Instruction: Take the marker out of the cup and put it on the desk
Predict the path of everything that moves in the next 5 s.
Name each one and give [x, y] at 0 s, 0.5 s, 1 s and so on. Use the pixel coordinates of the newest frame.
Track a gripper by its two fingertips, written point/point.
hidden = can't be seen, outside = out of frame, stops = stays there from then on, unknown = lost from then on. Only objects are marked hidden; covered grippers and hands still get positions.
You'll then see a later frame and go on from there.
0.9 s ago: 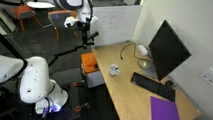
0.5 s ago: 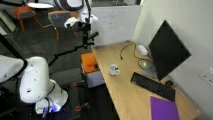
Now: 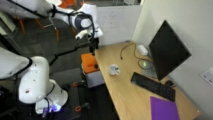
marker with teal band: [114, 69] [114, 69] [114, 69] [114, 69] [114, 69] [114, 69] [114, 69] [114, 69] [114, 68] [116, 66] [123, 74]
gripper: [94, 55]/[97, 49] [104, 63]/[109, 58] [109, 68]/[116, 64] [109, 68]/[117, 65] [108, 70]/[113, 67] [111, 68]/[115, 66] [113, 69]/[116, 67] [114, 69]/[117, 68] [115, 68]/[116, 68] [117, 66]/[118, 65] [123, 74]/[125, 73]

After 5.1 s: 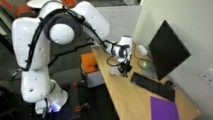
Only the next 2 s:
marker with teal band: [123, 75] [126, 81] hidden hidden hidden
gripper: [124, 76]/[126, 75] [126, 83]/[128, 83] [126, 85]/[128, 85] [127, 90]/[129, 90] [125, 94]/[129, 94]

